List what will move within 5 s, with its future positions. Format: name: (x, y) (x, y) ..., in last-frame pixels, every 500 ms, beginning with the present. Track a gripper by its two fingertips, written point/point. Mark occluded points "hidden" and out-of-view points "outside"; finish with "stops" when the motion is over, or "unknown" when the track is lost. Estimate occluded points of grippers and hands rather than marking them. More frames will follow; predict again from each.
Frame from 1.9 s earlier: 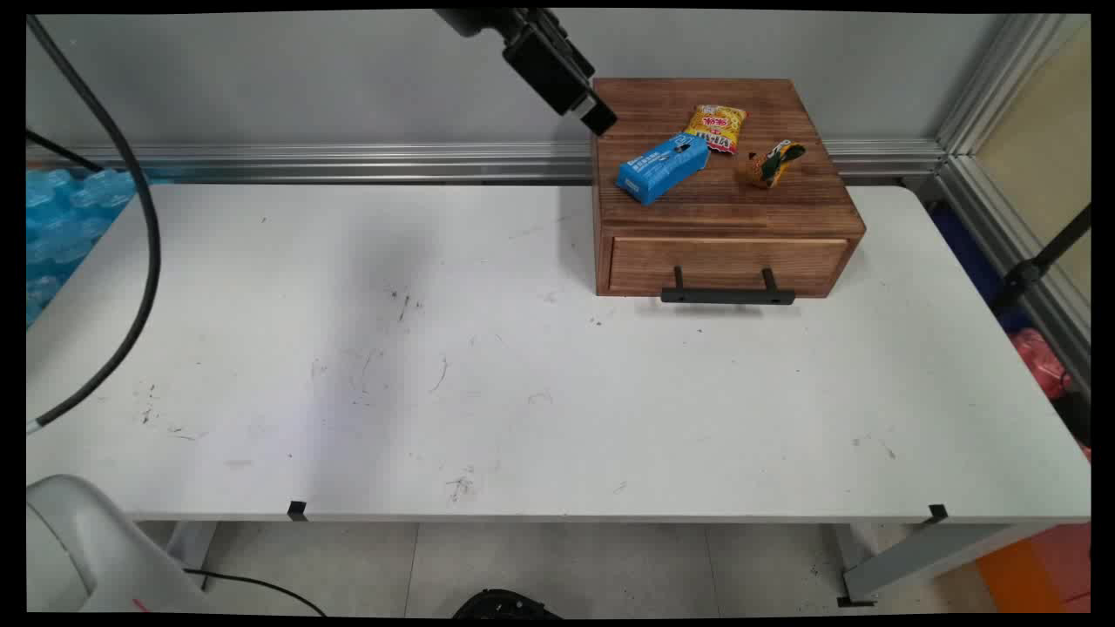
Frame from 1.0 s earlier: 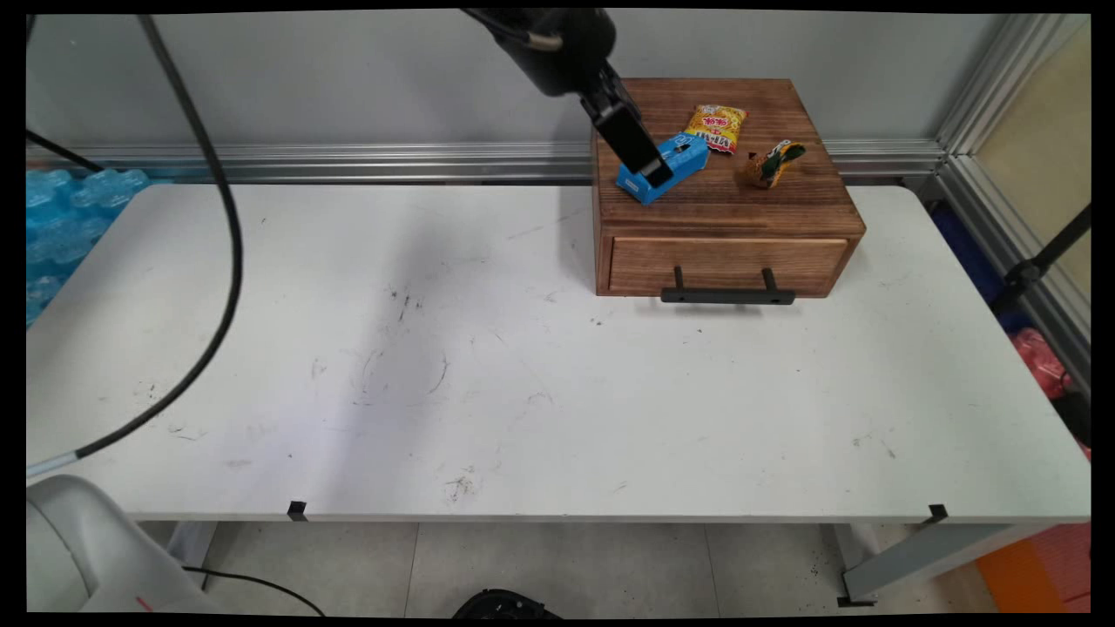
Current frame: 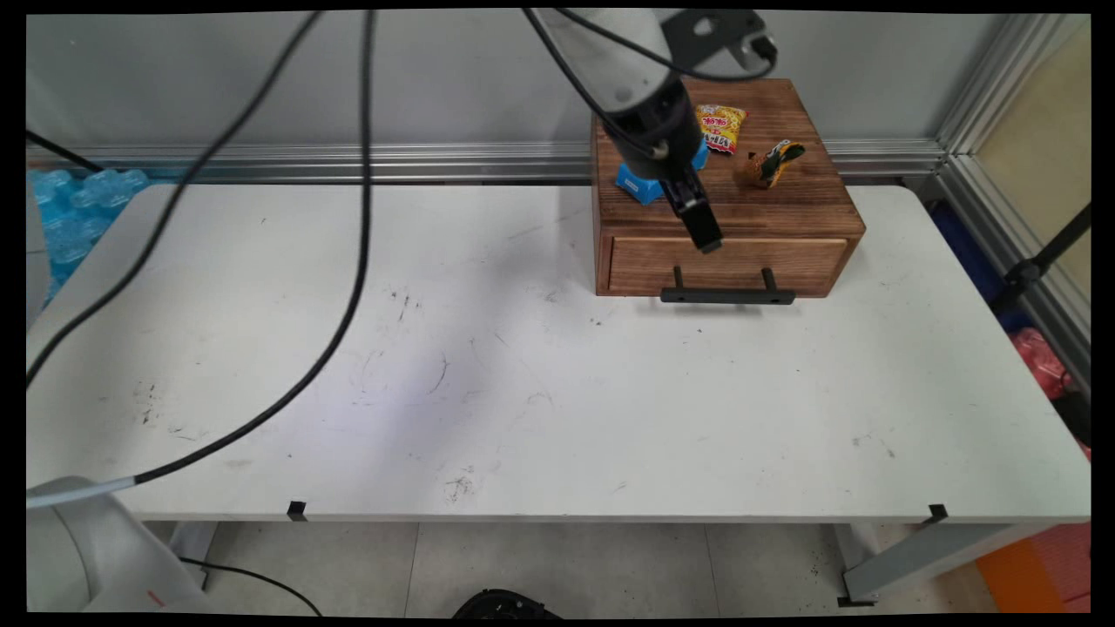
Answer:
wooden drawer with black handle: (711, 202) (711, 202) (711, 202) (711, 202) (711, 202) (711, 202) (711, 204) (712, 212) (716, 225) (718, 238) (720, 250)
black robot gripper: (711, 246)/(686, 185) (722, 273)/(700, 210) (734, 301)/(714, 235) (737, 320)/(719, 254) (734, 335)/(717, 268) (732, 349)/(716, 281) (729, 358)/(714, 290) (727, 370)/(714, 302) (728, 388)/(716, 318) (731, 407)/(718, 336) (736, 428)/(722, 354)

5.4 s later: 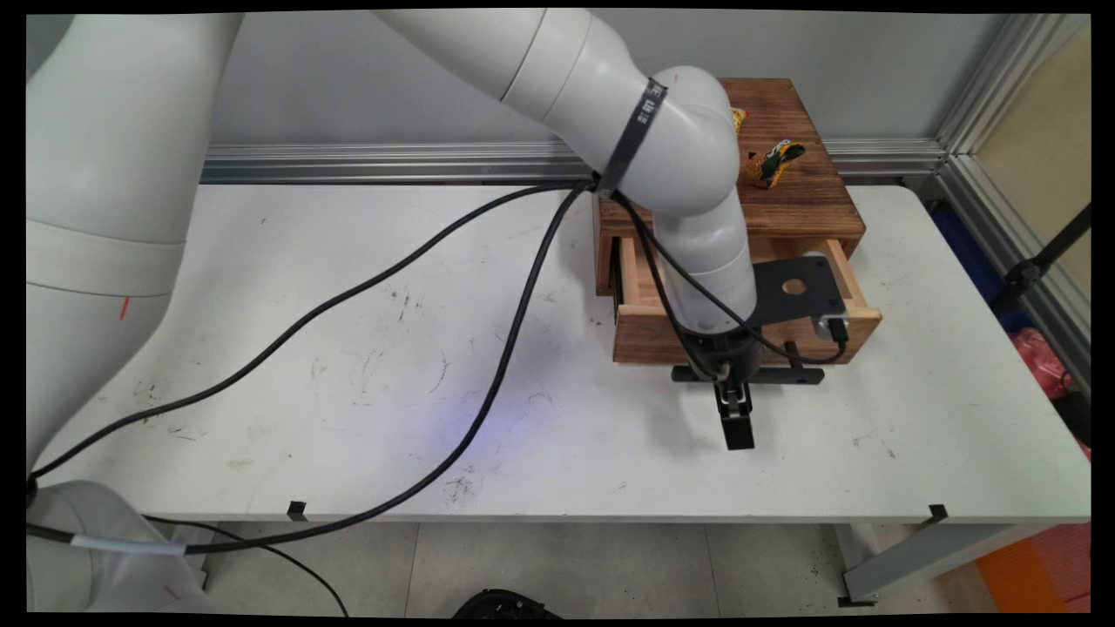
wooden drawer with black handle: (723, 260) (726, 273) (729, 287) (733, 299) (736, 311) (738, 321) (740, 329) (740, 331) (742, 334) (743, 341) (745, 349)
black robot gripper: (740, 444)/(727, 367) (744, 465)/(730, 384) (747, 489)/(732, 405) (747, 510)/(732, 422) (747, 531)/(732, 439) (750, 551)/(734, 455) (757, 565)/(738, 466) (762, 567)/(742, 467) (763, 574)/(743, 472) (764, 587)/(745, 483) (769, 601)/(749, 495)

